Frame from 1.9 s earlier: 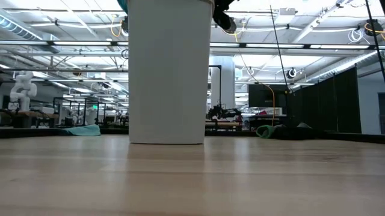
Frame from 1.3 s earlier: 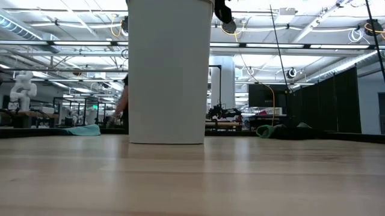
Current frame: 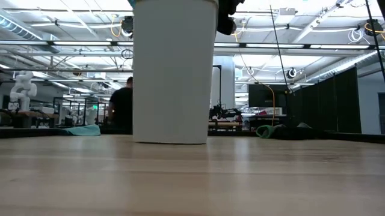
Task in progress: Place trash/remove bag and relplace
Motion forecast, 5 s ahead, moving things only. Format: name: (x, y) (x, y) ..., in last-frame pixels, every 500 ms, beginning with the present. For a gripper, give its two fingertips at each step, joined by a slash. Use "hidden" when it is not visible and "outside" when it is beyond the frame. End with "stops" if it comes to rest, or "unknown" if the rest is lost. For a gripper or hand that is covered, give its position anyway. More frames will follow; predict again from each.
filled teal trash bag: (171, 53) hidden (177, 45) hidden hidden hidden hidden hidden hidden hidden hidden
robot's right gripper: (201, 25)/(202, 35) (199, 35)/(199, 35) outside (186, 19)/(188, 29) (174, 31)/(177, 39) (180, 25)/(183, 35) (210, 7)/(211, 19) outside/(227, 5) outside/(222, 5) outside/(218, 11) (205, 7)/(208, 17)

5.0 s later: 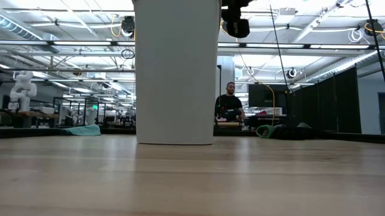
white trash bin: (176, 68) (176, 68) (176, 68) (176, 68) (176, 68) (176, 68) (176, 68) (176, 68) (182, 69) (206, 75) (224, 83)
filled teal trash bag: hidden hidden hidden (147, 0) (115, 7) (83, 14) (72, 28) (93, 55) (108, 70) (116, 70) (123, 71)
robot's left gripper: outside outside outside outside outside outside outside outside outside (94, 1)/(94, 1) (97, 2)/(97, 2)
robot's right gripper: (205, 7)/(208, 17) outside outside outside outside outside outside (186, 10)/(189, 24) (202, 49)/(206, 57) (227, 66)/(228, 66) (238, 63)/(241, 66)

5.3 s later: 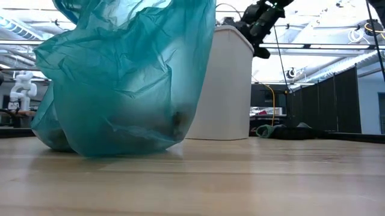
white trash bin: (214, 83) (214, 83) (214, 83) (214, 83) (214, 83) (214, 83) (214, 83) (212, 84) (207, 85) stops
filled teal trash bag: (123, 72) (128, 72) (127, 75) (125, 77) (119, 80) (121, 82) (123, 82) (124, 81) (126, 81) (123, 83) (117, 88)
robot's left gripper: (97, 3)/(97, 3) (103, 2)/(103, 2) (98, 12)/(98, 12) (95, 28)/(95, 28) (98, 33)/(98, 33) (97, 35)/(97, 35) (98, 37)/(98, 37) (104, 38)/(104, 38) (110, 37)/(110, 37) (129, 45)/(129, 45) (145, 50)/(145, 50)
robot's right gripper: (233, 57)/(240, 65) outside/(229, 1) (231, 26)/(234, 40) (202, 32)/(203, 37) (170, 25)/(170, 25) (162, 37)/(162, 37) (187, 51)/(187, 51) (156, 7)/(156, 7) (190, 52)/(190, 52) (149, 6)/(149, 6) (140, 21)/(140, 21)

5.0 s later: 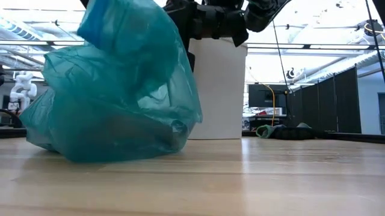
filled teal trash bag: (117, 88) (117, 88) (120, 86) (120, 86) (120, 86) (118, 83) (117, 70) (151, 68) (159, 68) (165, 70) (167, 71)
robot's left gripper: (145, 50)/(145, 50) (144, 51)/(144, 51) (143, 50)/(143, 50) (144, 50)/(144, 50) (147, 48)/(147, 48) (147, 47)/(147, 47) outside outside outside stops
robot's right gripper: (140, 21)/(140, 21) (146, 31)/(146, 31) (186, 46)/(186, 46) (214, 16)/(211, 27) (188, 2)/(186, 17) outside outside outside outside outside outside

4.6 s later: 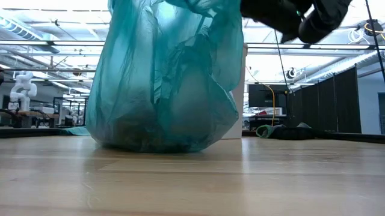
filled teal trash bag: (166, 71) (167, 71) (171, 71) (171, 71) (171, 71) (171, 48) (159, 25) (104, 58) (93, 76) stops
robot's left gripper: outside outside outside outside outside outside outside outside (76, 0)/(76, 0) outside outside

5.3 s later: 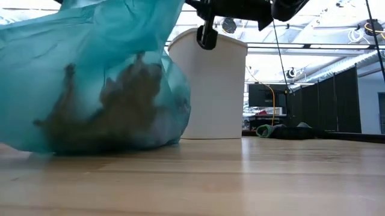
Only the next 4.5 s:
filled teal trash bag: (93, 77) (94, 79) (94, 79) (94, 80) (94, 80) (96, 77) (101, 66) (100, 61) (99, 55) (99, 51)
robot's left gripper: outside outside outside (98, 14)/(104, 1) outside outside outside outside outside outside
robot's right gripper: outside (174, 22)/(174, 22) (177, 4)/(177, 4) outside outside outside outside outside outside outside

